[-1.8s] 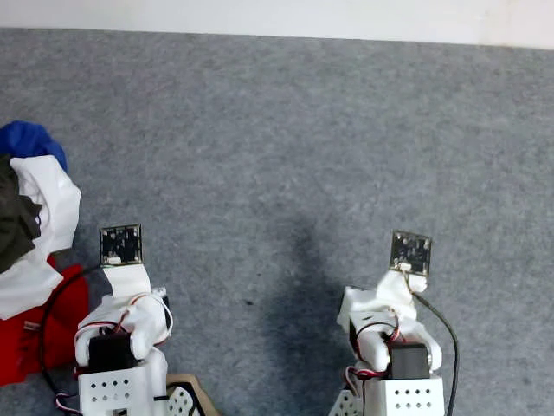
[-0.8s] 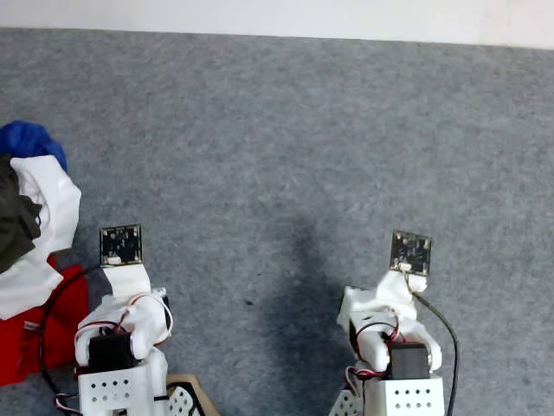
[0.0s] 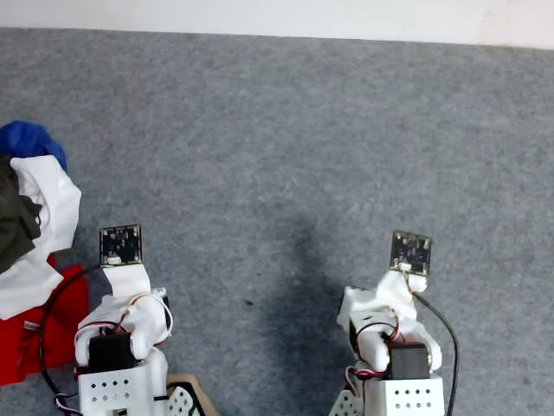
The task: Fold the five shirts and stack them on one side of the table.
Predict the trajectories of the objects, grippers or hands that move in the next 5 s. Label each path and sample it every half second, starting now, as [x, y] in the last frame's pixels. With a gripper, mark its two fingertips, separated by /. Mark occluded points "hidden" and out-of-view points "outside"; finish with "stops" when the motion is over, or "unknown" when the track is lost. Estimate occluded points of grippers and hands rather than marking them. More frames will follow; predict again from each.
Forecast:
left gripper: [141, 303]/[150, 302] [142, 297]/[151, 296] [143, 290]/[152, 290] [139, 277]/[147, 276] [121, 261]/[131, 259] [82, 257]/[93, 255] [46, 238]/[69, 228] [15, 227]/[49, 207] [0, 216]/[6, 184] [0, 215]/[1, 194] [0, 214]/[0, 206]
right gripper: [357, 296]/[365, 298] [357, 290]/[366, 292] [358, 284]/[367, 286] [360, 276]/[369, 278] [365, 263]/[376, 264] [378, 257]/[387, 257] [351, 240]/[360, 239] [314, 209]/[323, 206] [295, 193]/[303, 189] stops

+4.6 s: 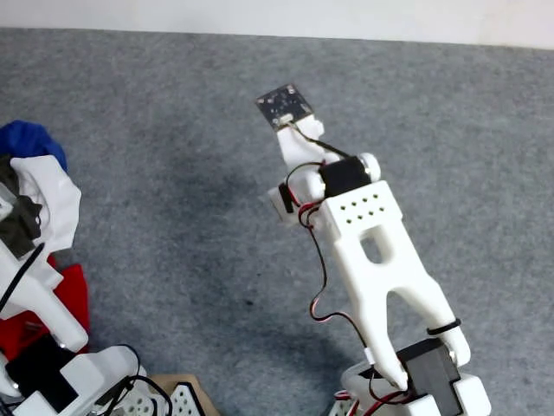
olive green shirt: [7, 212] [7, 212] [9, 210] [103, 187] [174, 165] [209, 143] [173, 202] [143, 228] [140, 232] stops
left gripper: [0, 215]/[0, 196] [0, 213]/[0, 208] [4, 188]/[12, 183] [120, 131]/[128, 130] [187, 75]/[196, 76] [183, 21]/[192, 21] [95, 115]/[103, 113] [30, 197]/[37, 192] [23, 221]/[30, 216] [30, 227]/[37, 222] [32, 228]/[39, 223]
right gripper: [292, 190]/[300, 185] [291, 192]/[299, 188] [291, 192]/[299, 188] [345, 183]/[354, 180] [388, 178]/[398, 178] [415, 181]/[425, 183] [378, 181]/[391, 179] [296, 200]/[320, 193] [234, 188]/[262, 178] [204, 174]/[231, 163] [205, 176]/[217, 170]

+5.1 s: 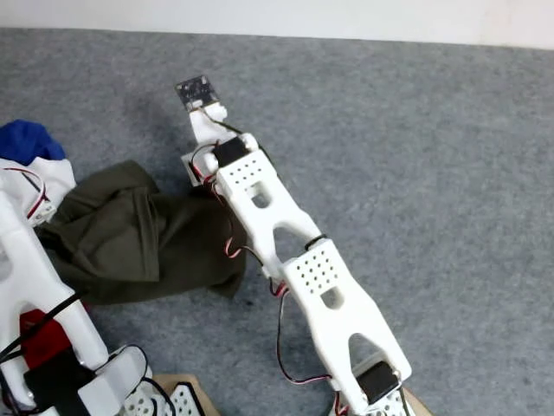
olive green shirt: [141, 234] [143, 234] [172, 208] [219, 150] [253, 110] [269, 98] [280, 99] [273, 152] [256, 153] [234, 151] [234, 164]
left gripper: [32, 228]/[39, 223] [38, 229]/[45, 224] [74, 163]/[82, 160] [99, 69]/[107, 68] [107, 11]/[115, 10] [89, 5]/[98, 4] [74, 11]/[83, 11] [72, 68]/[80, 66] [98, 61]/[105, 58] [88, 64]/[95, 62] [78, 62]/[95, 51]
right gripper: [206, 177]/[215, 172] [211, 172]/[219, 169] [282, 134]/[290, 132] [376, 79]/[384, 80] [453, 40]/[461, 42] [504, 23]/[513, 24] [545, 15]/[552, 16] [542, 47]/[551, 44] [415, 62]/[424, 62] [351, 49]/[358, 49] [350, 72]/[370, 71]

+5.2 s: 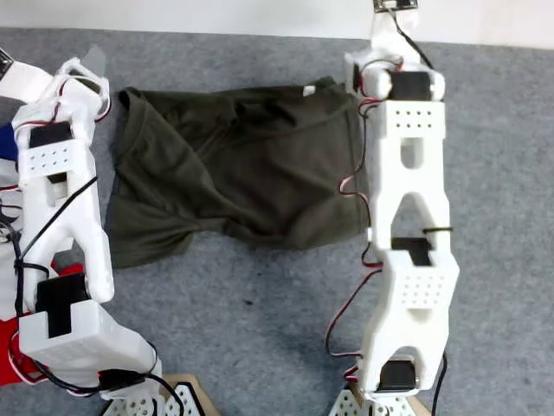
left gripper: [74, 61]/[95, 47] [107, 101]/[136, 101] [126, 166]/[155, 171] [133, 187]/[163, 192] [136, 193]/[164, 199] [139, 198]/[166, 203] stops
right gripper: [350, 81]/[374, 80] [358, 120]/[390, 115] [368, 154]/[398, 146] [361, 202]/[391, 195] [351, 235]/[376, 229] [352, 225]/[364, 222] [339, 201]/[349, 199] [321, 176]/[331, 174] [315, 178]/[329, 174] [312, 185]/[331, 181] [310, 192]/[332, 187]

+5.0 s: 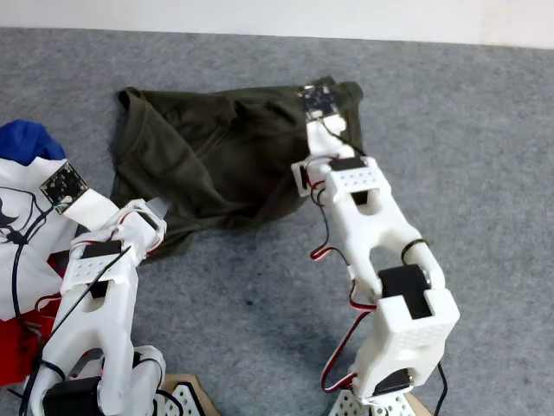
olive green shirt: [227, 161] [227, 161] [229, 161] [237, 168] [245, 176] [251, 183] [255, 188] [263, 199] [276, 215] [278, 219] [277, 220]
left gripper: [141, 201]/[168, 205] [141, 201]/[168, 205] [141, 202]/[168, 206] [141, 211]/[163, 218] [132, 225]/[149, 239] [131, 230]/[146, 245] [132, 231]/[147, 245] [135, 221]/[151, 231] [140, 206]/[159, 208] [149, 189]/[167, 188] [159, 172]/[176, 170]
right gripper: [310, 192]/[332, 187] [317, 191]/[325, 188] [325, 185]/[334, 183] [348, 212]/[356, 211] [352, 231]/[360, 229] [354, 247]/[363, 245] [361, 264]/[369, 261] [364, 279]/[379, 272] [364, 294]/[388, 281] [359, 259]/[386, 250] [354, 213]/[382, 210]

